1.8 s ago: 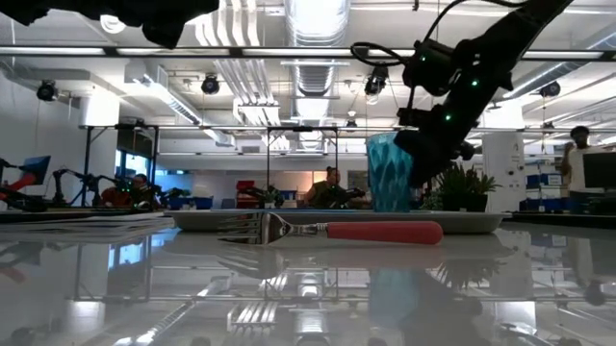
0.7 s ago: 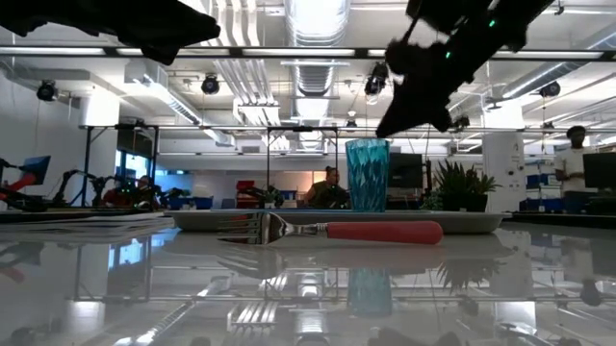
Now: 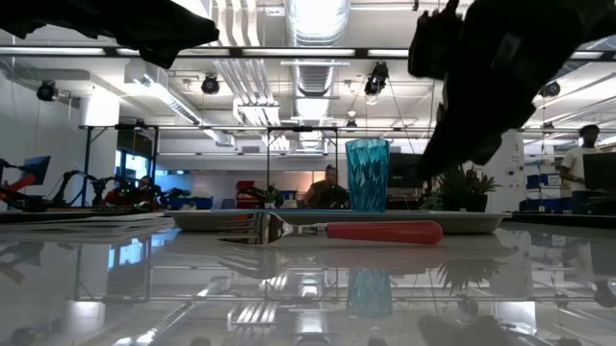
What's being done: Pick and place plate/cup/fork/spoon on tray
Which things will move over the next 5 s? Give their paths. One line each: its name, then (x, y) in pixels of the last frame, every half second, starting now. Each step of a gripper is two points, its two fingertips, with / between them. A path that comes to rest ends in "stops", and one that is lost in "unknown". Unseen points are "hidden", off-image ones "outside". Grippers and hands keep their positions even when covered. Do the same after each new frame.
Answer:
fork with red handle: (330, 230) (330, 230) (335, 223) (367, 172) (412, 142) (426, 182) (418, 201) (408, 214) stops
robot's right gripper: (419, 174)/(419, 175) (385, 214)/(382, 214) (410, 250)/(405, 246) (425, 177)/(424, 177) (467, 118)/(467, 118) (456, 173)/(457, 172) (446, 201)/(447, 196) (418, 186)/(424, 177) (415, 143)/(415, 143) (445, 211)/(445, 211) (435, 223)/(435, 223)

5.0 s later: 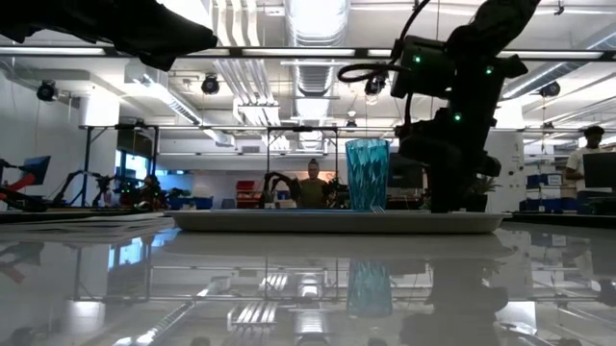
spoon with tan handle: hidden hidden hidden hidden hidden hidden hidden hidden (610, 224) (576, 197) (541, 169)
robot's right gripper: (435, 223)/(435, 223) (434, 226)/(434, 226) (410, 218)/(410, 218) (401, 172)/(401, 172) outside outside outside outside outside outside (556, 155)/(559, 157)

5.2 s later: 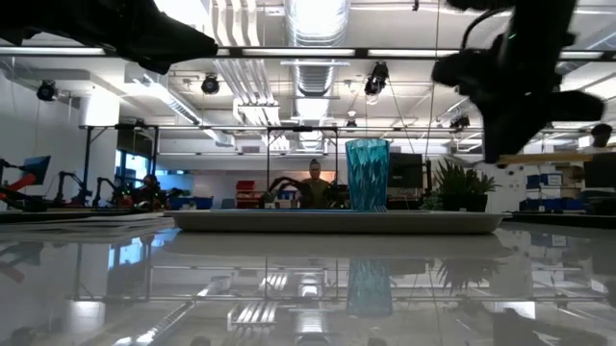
spoon with tan handle: (527, 159) (463, 184) hidden hidden hidden hidden hidden hidden hidden hidden hidden
robot's left gripper: (215, 47)/(212, 44) (215, 44)/(212, 40) (215, 42)/(213, 39) (215, 42)/(213, 39) (215, 42)/(213, 39) (216, 42)/(213, 39) (216, 42)/(213, 39) (214, 41)/(211, 37) (176, 49)/(169, 46) (163, 55)/(159, 50) (160, 66)/(160, 66)
robot's right gripper: (498, 166)/(501, 167) (441, 185)/(444, 186) (432, 225)/(436, 225) (424, 221)/(436, 222) (409, 185)/(422, 189) (415, 227)/(416, 227) (406, 209)/(407, 209) (374, 140)/(374, 140) (434, 75)/(434, 75) (455, 58)/(455, 58) (479, 73)/(479, 73)

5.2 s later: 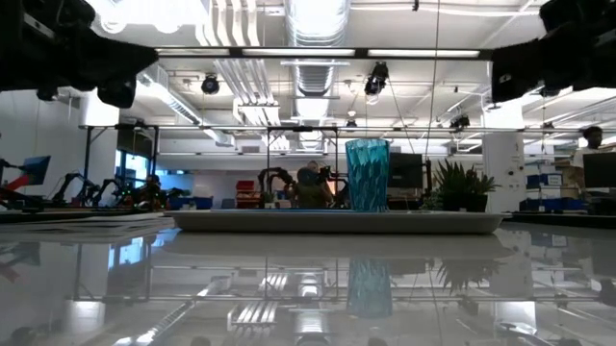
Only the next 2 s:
robot's left gripper: (154, 62)/(154, 62) (159, 68)/(158, 68) (162, 85)/(162, 85) (165, 104)/(164, 104) (165, 122)/(165, 122)
robot's right gripper: (491, 59)/(491, 59) (542, 50)/(541, 50) (543, 64)/(543, 64) stops

